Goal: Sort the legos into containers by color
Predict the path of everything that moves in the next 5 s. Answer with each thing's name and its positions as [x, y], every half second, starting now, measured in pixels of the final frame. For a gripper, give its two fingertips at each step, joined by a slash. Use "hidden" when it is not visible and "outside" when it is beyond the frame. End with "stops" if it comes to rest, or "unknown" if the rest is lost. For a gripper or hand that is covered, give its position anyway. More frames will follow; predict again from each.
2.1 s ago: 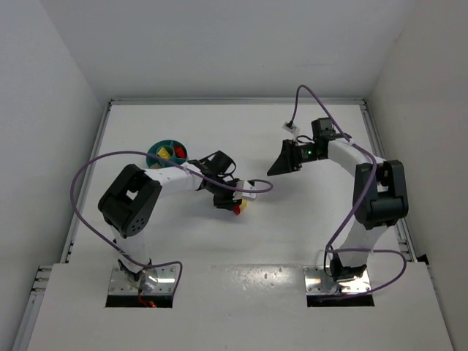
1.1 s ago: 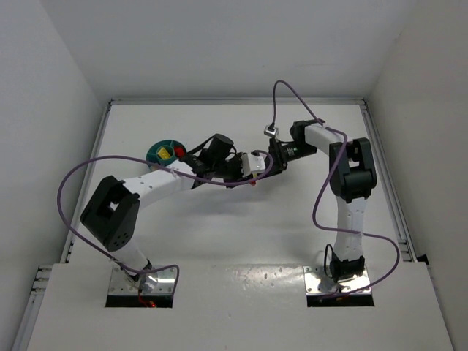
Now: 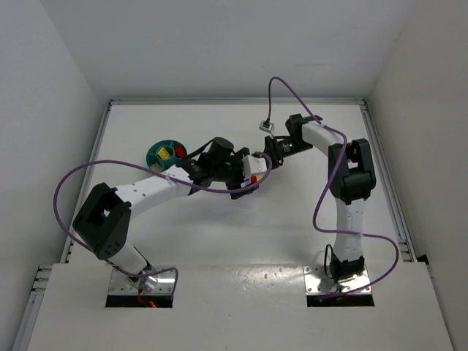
yellow lego brick: [258, 175] [261, 168] [257, 163] [255, 161] [249, 165] [248, 167] [248, 167] [246, 167] [247, 167] [257, 160] [257, 147]
red lego brick: [253, 178] [257, 173] [253, 168] [250, 167] [245, 171] [244, 173] [244, 173] [242, 173] [240, 174] [224, 173] [202, 145]
lavender lego brick: hidden [249, 173] [246, 169] [244, 167] [238, 173] [237, 175] [236, 175] [235, 175] [233, 176] [218, 175] [195, 149]
robot's left gripper: [248, 168]/[252, 190] [232, 151]/[241, 162] [243, 162]/[244, 166] [241, 164]/[243, 169] [237, 162]/[241, 170] [236, 166]/[237, 171] [234, 176]/[234, 182] [236, 171]/[235, 178] [235, 174]/[235, 178] [218, 176]/[219, 180] [194, 146]/[197, 152]
robot's right gripper: [254, 173]/[254, 174] [256, 166]/[256, 164] [252, 158]/[251, 155] [248, 160]/[248, 157] [243, 165]/[242, 162] [241, 166]/[241, 163] [241, 166]/[240, 163] [239, 168]/[238, 165] [240, 167]/[240, 164] [252, 162]/[253, 158] [253, 150]/[255, 145]

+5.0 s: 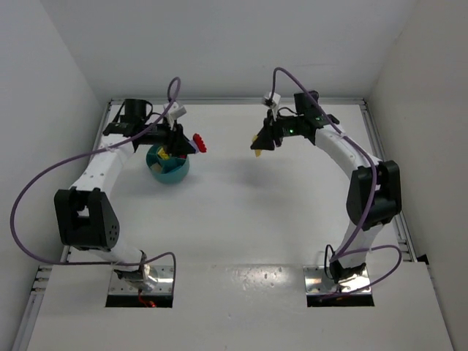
yellow lego brick: [257, 146] [203, 134] [175, 131] [170, 143] [169, 145] [167, 149] [165, 154] [166, 153] hidden hidden hidden
red lego brick: [200, 143] [164, 130] [145, 132] [143, 132] [142, 133] [143, 137] [158, 144] [183, 166] [184, 161] [186, 158] [189, 155]
lavender lego brick: [193, 146] [159, 136] [142, 137] [140, 138] [139, 139] [140, 142] [154, 149] [176, 169] [179, 165] stops
robot's left gripper: [192, 145]/[195, 150] [155, 135]/[162, 138] [138, 138]/[146, 139] [137, 139]/[145, 140] [136, 141]/[143, 142] [136, 143]/[143, 144] [151, 149]/[156, 151] [176, 169]/[178, 173] [179, 164]/[181, 170] [182, 161]/[184, 166] [183, 160]/[185, 165]
robot's right gripper: [251, 147]/[253, 142] [198, 133]/[201, 128] [169, 129]/[171, 124] [165, 143]/[166, 138] [162, 145]/[164, 139] [162, 150]/[165, 141] [181, 151]/[179, 142] [195, 147]/[185, 135] [192, 155]/[184, 146] [187, 157]/[181, 151] [185, 154]/[182, 151]

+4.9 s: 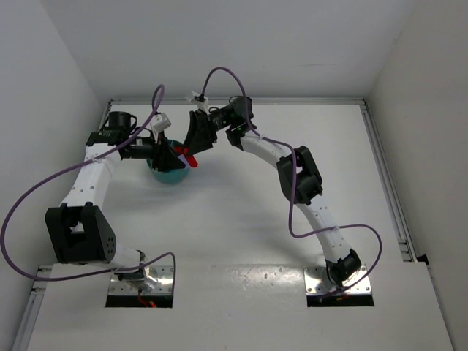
red lego brick: [187, 156] [196, 150] [190, 144] [185, 140] [186, 142] [183, 146] [181, 148] stops
lavender lego brick: [182, 161] [176, 171] [162, 163] [154, 157] [154, 157] [154, 157] [154, 157] [152, 156] [150, 155] [146, 145] [152, 136]
robot's left gripper: [183, 160]/[185, 165] [174, 169]/[177, 175] [152, 160]/[157, 164] [150, 155]/[155, 158] [151, 156]/[156, 160] [150, 156]/[155, 159] [150, 156]/[156, 160] [150, 156]/[155, 159] [146, 153]/[152, 157] [142, 146]/[148, 149] [150, 135]/[156, 140]
robot's right gripper: [185, 154]/[181, 151] [193, 146]/[190, 143] [188, 134]/[187, 131] [182, 135]/[183, 130] [180, 137]/[181, 132] [177, 144]/[178, 139] [175, 145]/[175, 141] [176, 153]/[178, 141] [223, 129]/[231, 117] [250, 139]/[262, 127] [260, 145]/[272, 133]

